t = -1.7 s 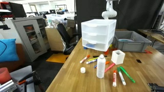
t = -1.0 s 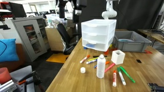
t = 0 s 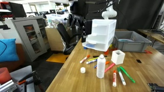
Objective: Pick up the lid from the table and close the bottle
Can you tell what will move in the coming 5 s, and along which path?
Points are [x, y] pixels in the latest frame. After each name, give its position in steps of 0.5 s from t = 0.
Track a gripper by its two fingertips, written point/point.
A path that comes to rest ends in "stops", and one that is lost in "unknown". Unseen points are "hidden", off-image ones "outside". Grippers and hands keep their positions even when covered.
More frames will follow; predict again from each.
black two-finger gripper: [74, 35]/[83, 42] [74, 41]/[82, 49] [74, 48]/[80, 56] [73, 53]/[79, 61] [75, 57]/[81, 65] [76, 60]/[82, 68] [78, 63]/[84, 71] [79, 63]/[85, 71] [80, 63]/[85, 72] [80, 64]/[85, 73] [80, 64]/[86, 73]

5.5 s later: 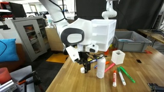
black two-finger gripper: [80, 64]/[86, 73] [82, 66]/[85, 72] [82, 68]/[84, 71] [82, 67]/[84, 71] [83, 65]/[85, 68] [82, 60]/[86, 65] [79, 58]/[86, 66] [80, 60]/[86, 68] [80, 62]/[87, 69] [81, 64]/[87, 69] [83, 65]/[86, 68]

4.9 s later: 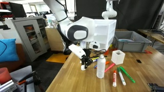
small white bottle cap: [83, 67] [84, 67] [86, 61] [88, 56] [90, 50] [93, 50] [94, 49] [94, 49] [96, 48] [99, 49] [99, 50]
black two-finger gripper: [83, 65]/[86, 68] [84, 65]/[86, 68] [85, 59]/[88, 62] [87, 54]/[91, 56] [89, 48]/[93, 51] [92, 47]/[97, 50] [93, 47]/[98, 49] [93, 46]/[98, 49] [94, 46]/[100, 48] [97, 47]/[103, 49] [98, 48]/[103, 51]

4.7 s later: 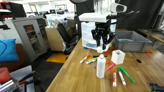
small white bottle cap: [100, 50] [99, 51] [100, 51] [100, 53] [101, 54] [101, 54] stops
black two-finger gripper: [98, 47]/[104, 50] [97, 48]/[102, 51] [98, 49]/[104, 51] [99, 51]/[104, 54] [99, 51]/[105, 54] [100, 52]/[105, 55] [101, 53]/[106, 56] stops

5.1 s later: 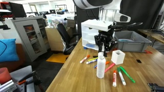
black two-finger gripper: [100, 53]/[105, 56] [100, 53]/[105, 56] [100, 53]/[105, 56] [99, 54]/[104, 58] [98, 55]/[104, 60] [96, 59]/[104, 66] [94, 57]/[107, 68] [95, 57]/[107, 66] [97, 50]/[110, 58] [98, 43]/[110, 49] [97, 40]/[109, 46]

